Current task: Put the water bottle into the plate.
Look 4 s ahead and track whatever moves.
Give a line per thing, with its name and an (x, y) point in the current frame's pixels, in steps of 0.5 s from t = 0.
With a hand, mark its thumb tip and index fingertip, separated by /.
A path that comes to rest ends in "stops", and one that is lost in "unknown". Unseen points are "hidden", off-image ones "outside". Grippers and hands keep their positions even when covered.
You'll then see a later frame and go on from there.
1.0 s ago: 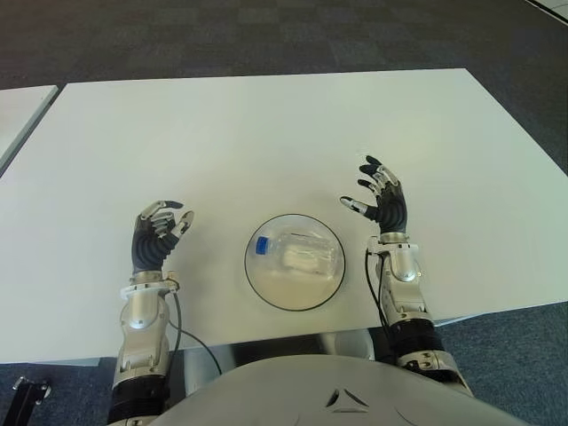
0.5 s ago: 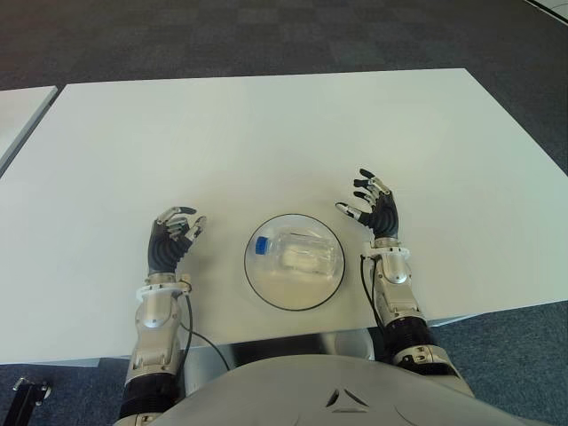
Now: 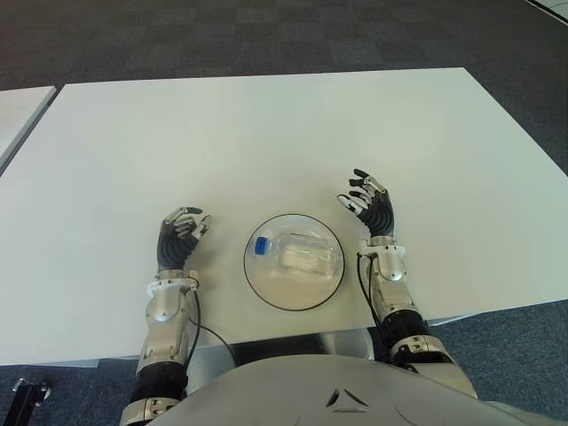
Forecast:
right robot hand: (338, 196)/(354, 170) (342, 193)/(356, 174) (345, 190)/(356, 177) (345, 189)/(354, 178) (344, 189)/(354, 179) (344, 188)/(353, 180) (342, 189)/(349, 182) (340, 190)/(345, 183) (339, 191)/(343, 185)

